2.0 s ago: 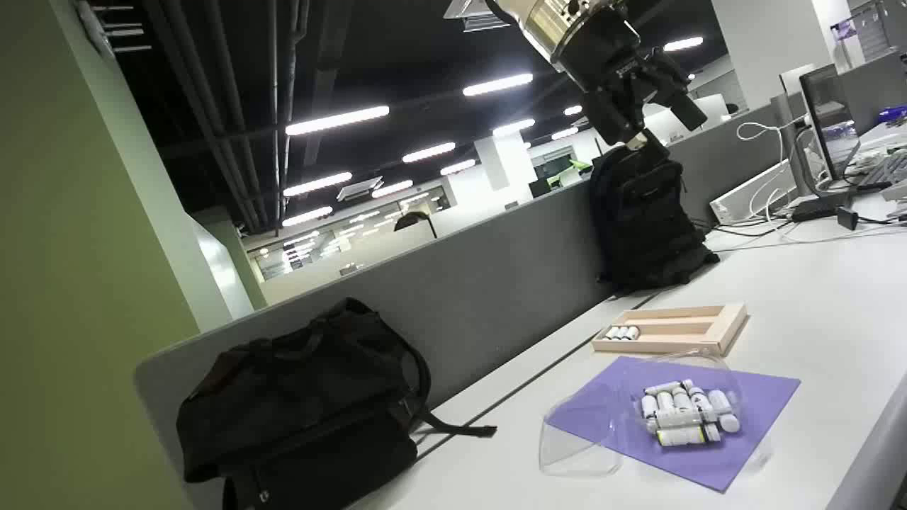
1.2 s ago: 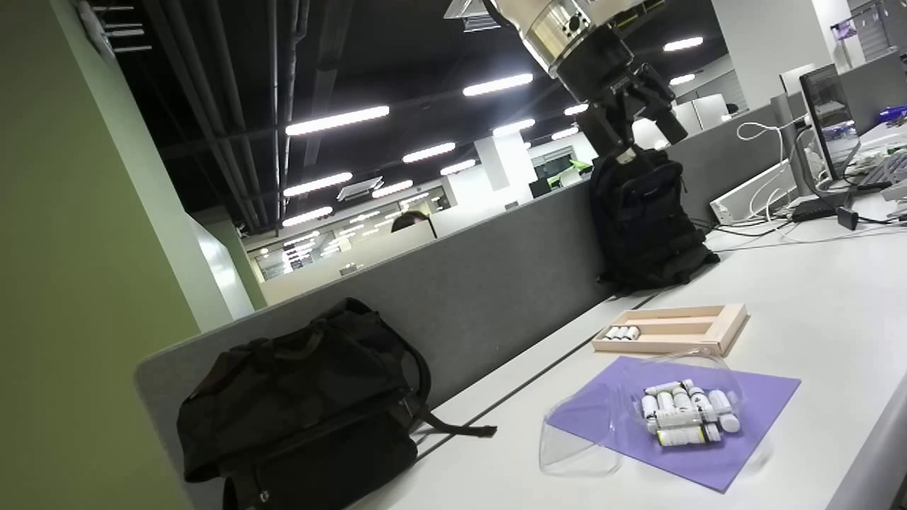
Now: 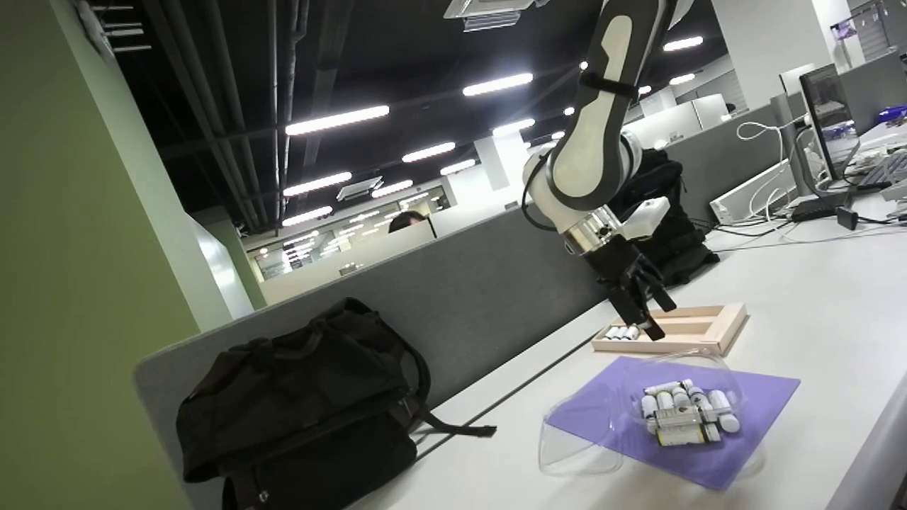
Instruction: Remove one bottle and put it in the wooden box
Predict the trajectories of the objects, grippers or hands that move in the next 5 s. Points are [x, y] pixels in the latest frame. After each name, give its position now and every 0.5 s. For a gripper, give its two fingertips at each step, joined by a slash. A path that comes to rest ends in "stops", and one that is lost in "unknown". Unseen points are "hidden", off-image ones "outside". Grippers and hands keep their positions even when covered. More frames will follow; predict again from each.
small white bottle: [679, 418] [679, 418] [679, 418] [679, 418] [679, 418] [677, 418] [675, 416] [670, 409] [666, 379] [670, 331] [684, 305]
gripper: [669, 311]/[659, 337] [668, 321]/[660, 349] [670, 347]/[666, 376] [680, 363]/[680, 391] [679, 379]/[682, 407] [670, 392]/[675, 416] [670, 399]/[674, 416] [669, 404]/[670, 413] [656, 370]/[654, 379] [669, 320]/[663, 330] [687, 295]/[678, 305]

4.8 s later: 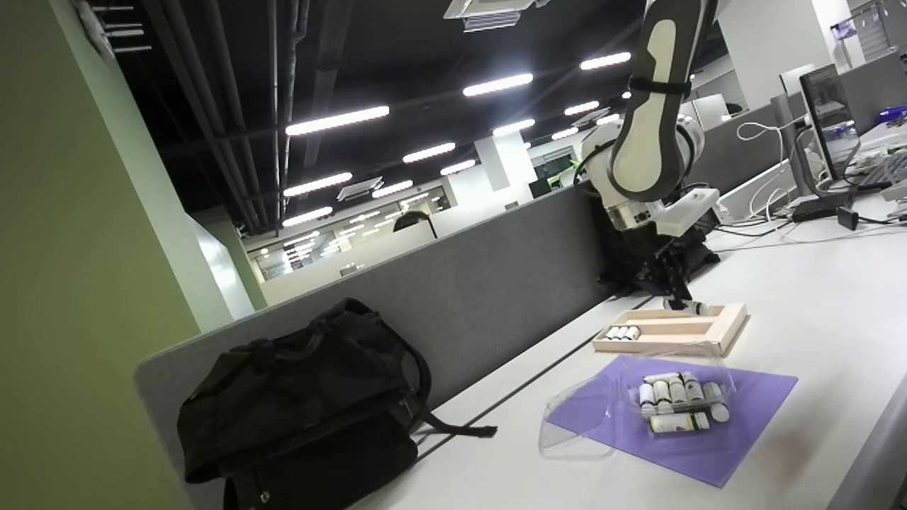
small white bottle: [685, 306] [683, 305] [687, 294] [691, 283] [689, 277] [687, 272] [685, 266] [677, 272] [673, 288] [665, 304] [659, 314]
gripper: [684, 299]/[676, 308] [686, 297]/[677, 306] [693, 287]/[678, 291] [697, 277]/[681, 278] [695, 271]/[677, 269] [696, 266]/[679, 260] [695, 268]/[679, 262] [686, 275]/[670, 269] [683, 293]/[667, 287] [677, 313]/[662, 307] [671, 321]/[656, 315]

